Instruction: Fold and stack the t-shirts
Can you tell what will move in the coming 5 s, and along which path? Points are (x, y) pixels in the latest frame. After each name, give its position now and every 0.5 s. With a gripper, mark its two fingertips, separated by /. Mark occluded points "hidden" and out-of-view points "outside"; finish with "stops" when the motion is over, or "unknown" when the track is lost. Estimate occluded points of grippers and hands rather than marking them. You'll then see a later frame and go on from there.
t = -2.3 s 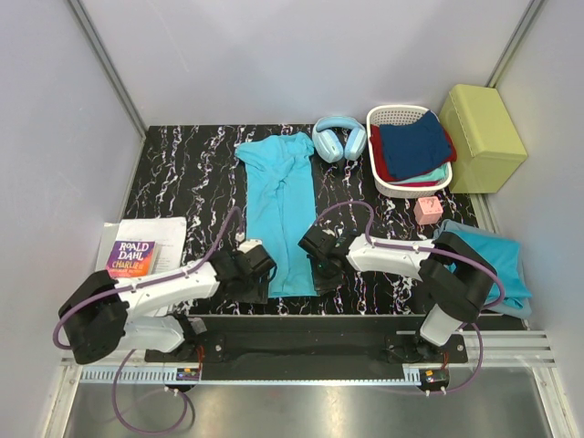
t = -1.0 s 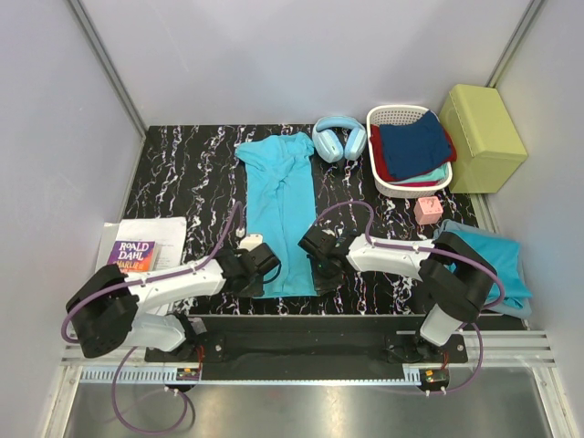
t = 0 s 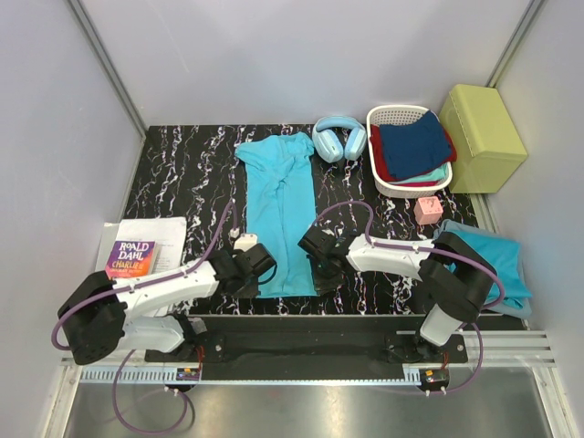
turquoise t-shirt: (280, 212) (280, 212) (281, 210) (282, 207) (281, 195) (282, 189) (282, 187) stops
robot's left gripper: (247, 291)/(251, 291) (249, 291)/(249, 291) (246, 290)/(246, 290) (251, 276)/(251, 276) (246, 242)/(246, 242) (253, 210)/(253, 210) (255, 195)/(255, 195) (254, 194)/(254, 194) (246, 189)/(259, 187) (242, 195)/(265, 191) (254, 197)/(276, 194)
robot's right gripper: (319, 292)/(319, 292) (319, 292)/(319, 292) (329, 291)/(329, 291) (320, 268)/(320, 268) (321, 222)/(321, 222) (315, 202)/(315, 202) (316, 186)/(316, 186) (318, 188)/(318, 188) (308, 180)/(317, 180) (315, 197)/(327, 196) (303, 193)/(316, 191)

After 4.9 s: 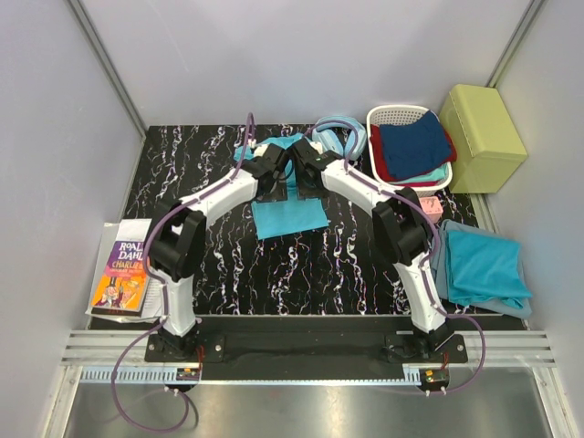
robot's left gripper: (252, 200)/(276, 198) (256, 196)/(274, 193) (253, 185)/(271, 181) (247, 181)/(266, 177) (247, 208)/(270, 203) (255, 227)/(278, 224) (253, 239)/(275, 237) (257, 244)/(270, 242) (255, 245)/(272, 243) (248, 238)/(269, 236) (243, 236)/(259, 233)
robot's right gripper: (305, 199)/(318, 197) (303, 187)/(314, 186) (307, 168)/(319, 168) (314, 187)/(326, 187) (322, 213)/(335, 212) (322, 226)/(334, 226) (321, 226)/(326, 226) (322, 227)/(322, 227) (320, 228)/(325, 228) stops

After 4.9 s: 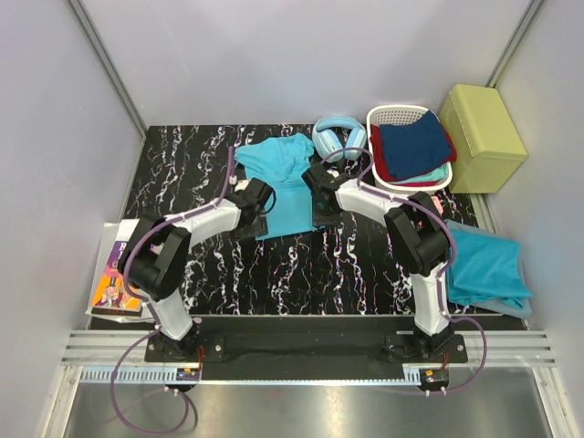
turquoise t-shirt: (283, 184) (283, 184) (283, 184) (286, 198) (282, 219) (280, 220) (281, 208) (280, 201) (277, 197) (275, 194) (269, 191)
robot's left gripper: (240, 236)/(259, 234) (249, 235)/(259, 233) (258, 234)/(259, 234) (261, 247)/(261, 247) (259, 276)/(259, 276) (258, 278)/(258, 278) (257, 235)/(257, 235) (245, 205)/(245, 205) (241, 196)/(241, 196) (237, 185)/(237, 185) (229, 187)/(229, 187)
robot's right gripper: (320, 227)/(329, 227) (320, 227)/(326, 227) (322, 227)/(322, 227) (330, 245)/(330, 245) (330, 266)/(330, 266) (329, 264)/(329, 264) (318, 214)/(318, 214) (315, 181)/(315, 181) (310, 172)/(310, 172) (305, 165)/(305, 165) (298, 168)/(298, 168)

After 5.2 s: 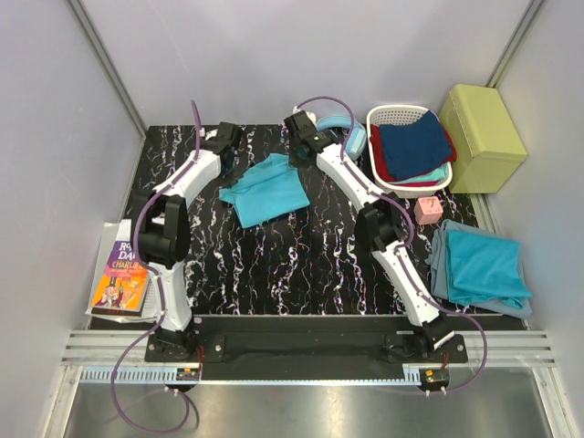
turquoise t-shirt: (267, 191) (264, 189) (264, 189) (266, 192) (270, 198) (284, 223) (294, 244) stops
robot's left gripper: (228, 186)/(228, 186) (210, 188)/(232, 179) (237, 182)/(251, 177) (246, 197)/(257, 194) (252, 204)/(262, 201) (271, 230)/(281, 229) (259, 242)/(276, 242) (258, 216)/(280, 215) (263, 209)/(272, 208) (275, 218)/(275, 218) (280, 226)/(281, 226)
robot's right gripper: (296, 165)/(296, 165) (283, 158)/(307, 158) (290, 187)/(314, 186) (288, 197)/(310, 196) (309, 214)/(309, 214) (326, 239)/(326, 239) (330, 275)/(330, 275) (306, 236)/(333, 234) (312, 215)/(312, 215) (318, 212)/(318, 212) (319, 212)/(319, 212)

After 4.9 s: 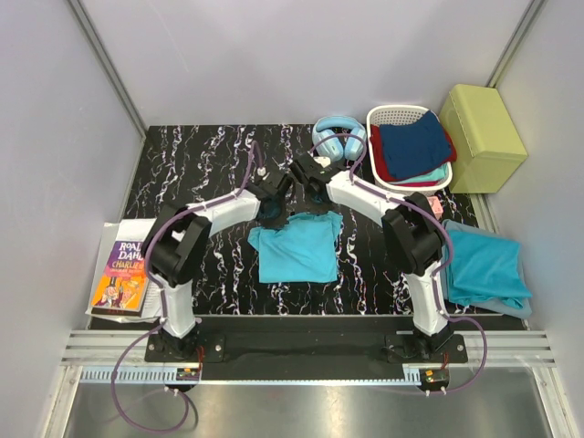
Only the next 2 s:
robot's left gripper: (280, 228)/(280, 228) (266, 216)/(280, 214) (263, 227)/(277, 225) (260, 234)/(277, 233) unknown
robot's right gripper: (319, 213)/(319, 213) (322, 204)/(323, 204) (328, 231)/(328, 231) (324, 228)/(329, 228) unknown

